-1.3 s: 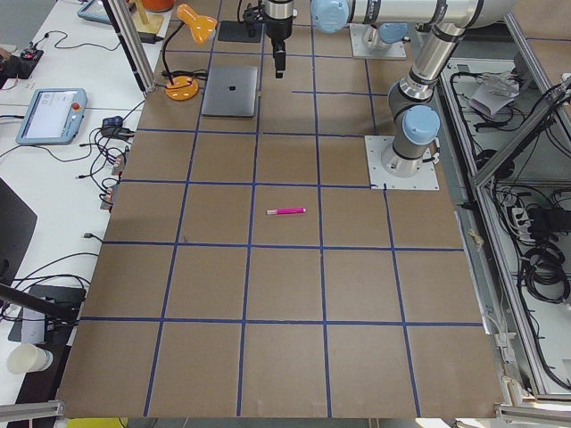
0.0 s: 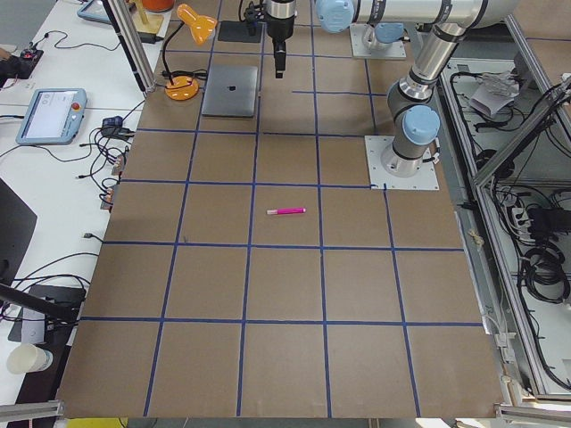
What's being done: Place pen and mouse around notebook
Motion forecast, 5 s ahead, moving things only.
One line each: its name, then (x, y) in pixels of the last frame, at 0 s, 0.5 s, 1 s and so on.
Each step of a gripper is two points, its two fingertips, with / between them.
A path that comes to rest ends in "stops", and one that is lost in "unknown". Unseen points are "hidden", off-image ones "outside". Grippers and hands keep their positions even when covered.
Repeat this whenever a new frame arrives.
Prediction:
pink pen: (286, 211) (286, 211) (286, 211) (286, 211) (286, 211) (286, 211) (284, 207) (282, 202) (280, 180) (279, 143) (278, 107)
white computer mouse: hidden hidden hidden (285, 12) (285, 12) (285, 12) (272, 13) (257, 15) (249, 19) (245, 24) (241, 29)
right gripper: (279, 78)/(279, 68) (282, 124)/(281, 113) (285, 171)/(283, 157) (285, 206)/(284, 192) (287, 214)/(286, 200) (290, 220)/(288, 206) (288, 214)/(286, 203) (286, 207)/(285, 200) (284, 183)/(282, 178) (283, 144)/(280, 140) (282, 105)/(277, 102)
left gripper: outside outside outside (285, 12)/(285, 4) (286, 14)/(286, 6) (287, 17)/(286, 9) (273, 18)/(273, 10) (259, 20)/(258, 12) (249, 20)/(248, 12) (245, 20)/(244, 11) (241, 20)/(240, 11)

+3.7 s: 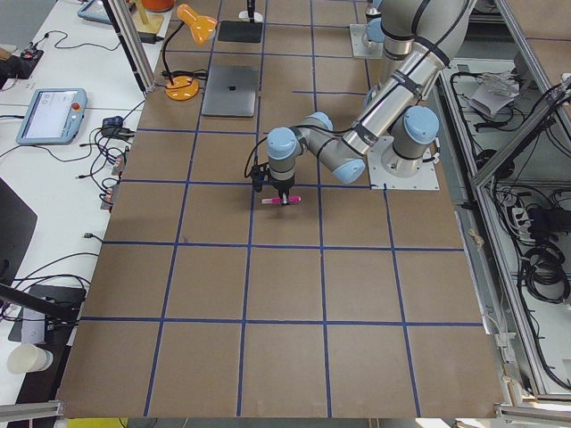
pink pen: (281, 200) (280, 163) (278, 126) (277, 99) (276, 92) (275, 86) (275, 89) stops
white computer mouse: (251, 16) (247, 21) (243, 26) stops
right gripper: (285, 203)/(284, 198) (284, 164)/(281, 160) (283, 126)/(278, 122) (281, 97)/(276, 95) (280, 90)/(274, 88) (280, 84)/(273, 83) (286, 85)/(272, 81) (292, 84)/(276, 77) (294, 81)/(288, 72) (286, 78)/(284, 68) (276, 75)/(276, 65)
left gripper: (252, 21)/(251, 12) (247, 20)/(246, 12) (243, 20)/(242, 11) (240, 20)/(239, 11) outside outside outside outside outside outside outside

